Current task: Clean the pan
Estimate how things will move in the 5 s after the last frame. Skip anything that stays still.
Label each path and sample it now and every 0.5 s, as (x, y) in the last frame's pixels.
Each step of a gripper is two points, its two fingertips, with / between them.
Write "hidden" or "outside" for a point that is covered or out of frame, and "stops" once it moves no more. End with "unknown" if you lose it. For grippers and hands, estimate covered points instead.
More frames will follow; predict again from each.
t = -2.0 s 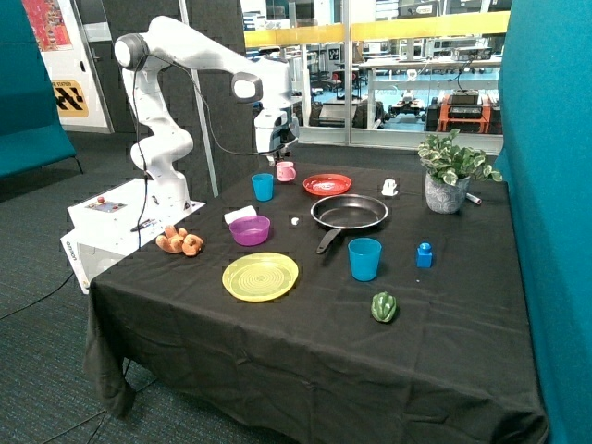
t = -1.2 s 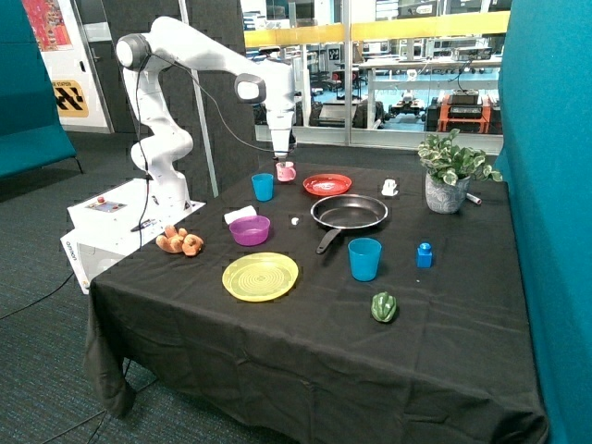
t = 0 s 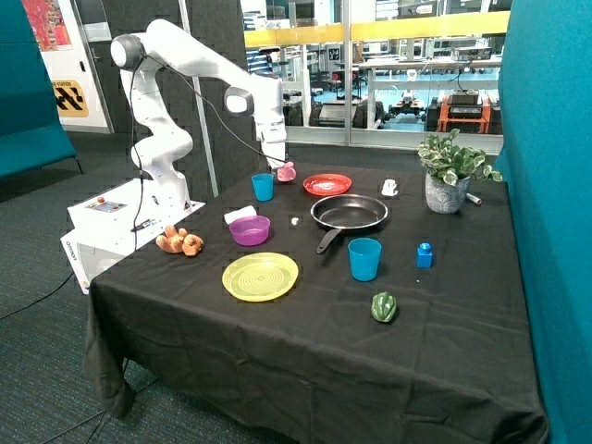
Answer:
gripper: (275, 176)/(273, 172) (280, 182)/(276, 176) (276, 185)/(272, 178) (268, 187)/(264, 180) (258, 192)/(254, 183) (252, 198)/(249, 189) (248, 202)/(246, 193) (241, 206)/(240, 197) (239, 208)/(237, 198) (239, 212)/(238, 202) (239, 216)/(238, 206)

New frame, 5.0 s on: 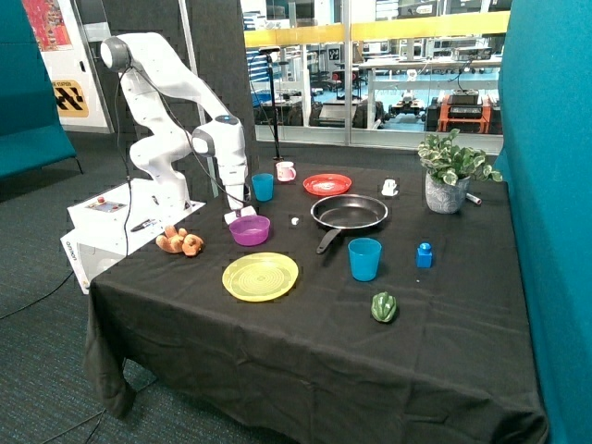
white sponge: (240, 216) (240, 216) (240, 216) (240, 216) (240, 216) (240, 216) (241, 215) (241, 214) (246, 203) (253, 191) (265, 182)
gripper: (239, 216)/(238, 206) (240, 217)/(239, 208) (242, 219)/(241, 209) (244, 221)/(243, 211) (246, 222)/(244, 212) (246, 220)/(245, 214) (246, 220)/(245, 215) (246, 217)/(246, 217) (251, 205)/(251, 205) (257, 193)/(257, 193) (269, 182)/(269, 182)

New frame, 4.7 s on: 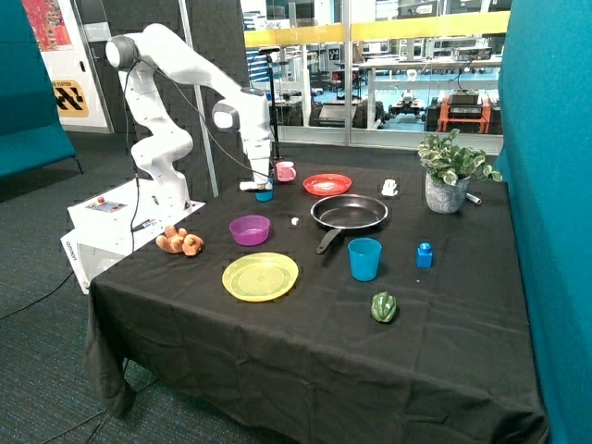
white sponge: (256, 186) (271, 179) (285, 174) (297, 172) (306, 173) (315, 176) (322, 181) (328, 187) (331, 194) (333, 199) (334, 199)
gripper: (262, 188)/(261, 187) (275, 179)/(275, 179) (292, 175)/(292, 175) (303, 174)/(303, 174) (312, 175)/(312, 175) (322, 178)/(322, 178) (329, 184)/(329, 184) (334, 190)/(334, 190) (338, 198)/(338, 198) stops

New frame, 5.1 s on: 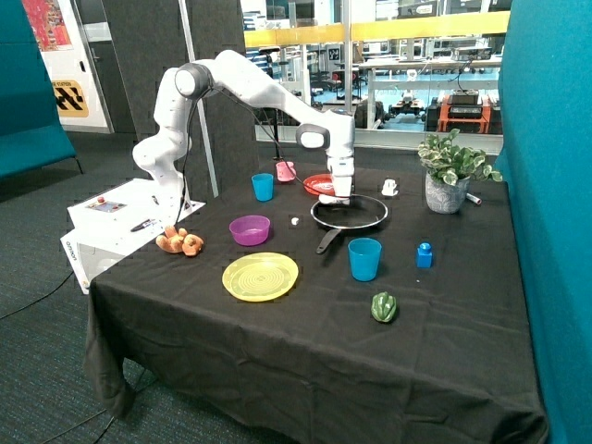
white sponge: (334, 200) (338, 202) (340, 205) (340, 208) (334, 209) (331, 207) (339, 205) (344, 208) (344, 209) (335, 210) (327, 206)
gripper: (340, 202)/(340, 202) (344, 204)/(344, 204) (348, 207)/(347, 207) (347, 211)/(347, 211) (336, 212)/(336, 212) (337, 208)/(337, 208) (345, 206)/(345, 206) (351, 210)/(351, 210) (351, 212)/(351, 211) (341, 212)/(341, 212) (331, 208)/(331, 208)

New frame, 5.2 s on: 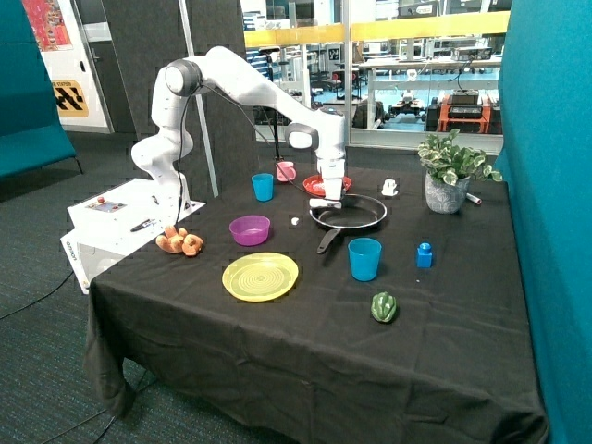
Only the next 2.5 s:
white sponge: (326, 203) (326, 193) (322, 185) (318, 177) (315, 174) (313, 172)
gripper: (331, 205)/(331, 205) (332, 195)/(332, 195) (329, 184)/(329, 184) (324, 179)/(324, 179) (320, 176)/(320, 176) unknown

